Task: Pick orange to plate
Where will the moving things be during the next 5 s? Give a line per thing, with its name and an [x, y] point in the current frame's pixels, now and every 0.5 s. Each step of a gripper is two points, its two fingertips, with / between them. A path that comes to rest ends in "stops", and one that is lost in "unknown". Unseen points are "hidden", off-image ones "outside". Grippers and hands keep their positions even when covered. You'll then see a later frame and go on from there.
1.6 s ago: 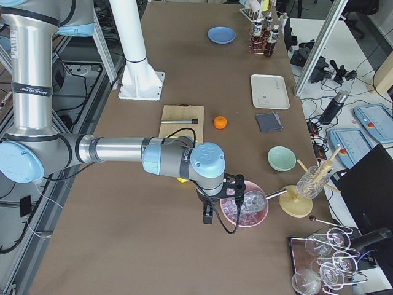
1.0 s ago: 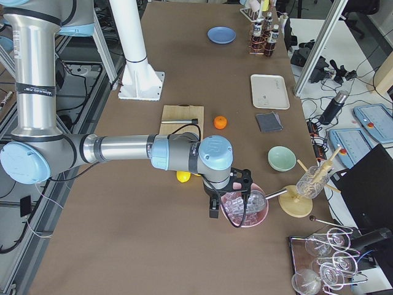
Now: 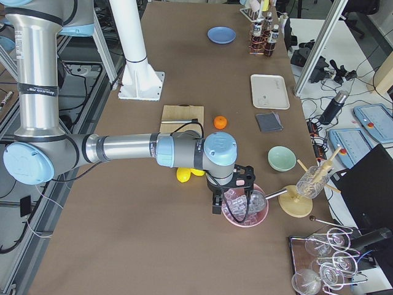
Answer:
robot's left gripper: outside outside outside outside outside outside outside outside/[231, 5] [231, 16]/[229, 21] [225, 27]/[223, 31] [222, 29]/[220, 33]
robot's right gripper: [219, 186]/[217, 209] [219, 186]/[217, 209] [220, 185]/[218, 209] [220, 185]/[218, 208] [221, 183]/[219, 206] [221, 181]/[219, 204] [223, 179]/[221, 202] [227, 175]/[225, 198] [234, 168]/[232, 190] [236, 165]/[235, 186] [237, 164]/[236, 185]

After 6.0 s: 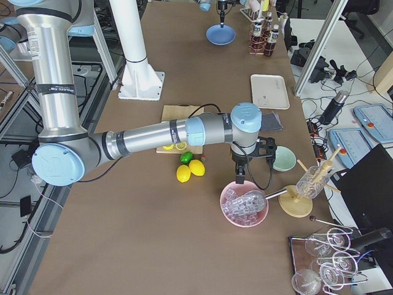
blue plate: [220, 34] [225, 40] [224, 51] [219, 65] [214, 78] [212, 86] [213, 88] stops
orange: hidden hidden hidden hidden hidden [220, 122] [220, 122] [220, 120] [219, 117] [219, 113] [215, 96]
robot's left gripper: [222, 27]/[222, 27] [226, 29]/[226, 29] [223, 48]/[223, 48] [218, 67]/[218, 67] [209, 78]/[209, 78] [216, 72]/[218, 74] [225, 60]/[228, 63] [230, 54]/[231, 58] [230, 54]/[231, 58] [232, 50]/[233, 54] [239, 29]/[235, 34]
robot's right gripper: [241, 159]/[240, 180] [245, 147]/[244, 167] [247, 129]/[245, 146] [245, 116]/[244, 131] [242, 111]/[241, 125] [238, 107]/[237, 121] [227, 110]/[227, 122] [223, 116]/[223, 128] [222, 118]/[222, 128] [222, 106]/[222, 115] [218, 91]/[218, 100]

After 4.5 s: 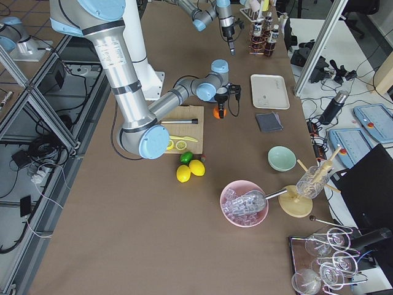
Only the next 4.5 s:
orange: [219, 112] [215, 95] [214, 91] [213, 89] [212, 88] hidden hidden hidden [212, 88] [212, 88]
robot's left gripper: [232, 49]/[233, 53] [239, 28]/[236, 33] [238, 12]/[236, 18] [236, 8]/[234, 14] [235, 9]/[233, 15] [233, 7]/[231, 12] [230, 1]/[227, 6] outside/[221, 3] outside/[220, 3] outside/[219, 0]
robot's right gripper: [222, 105]/[222, 114] [218, 90]/[218, 99] [213, 87]/[213, 95] [214, 85]/[213, 93] [215, 81]/[214, 91] [219, 73]/[216, 83] [228, 102]/[228, 117] [230, 170]/[234, 192] [212, 207]/[214, 233] [213, 207]/[213, 233]

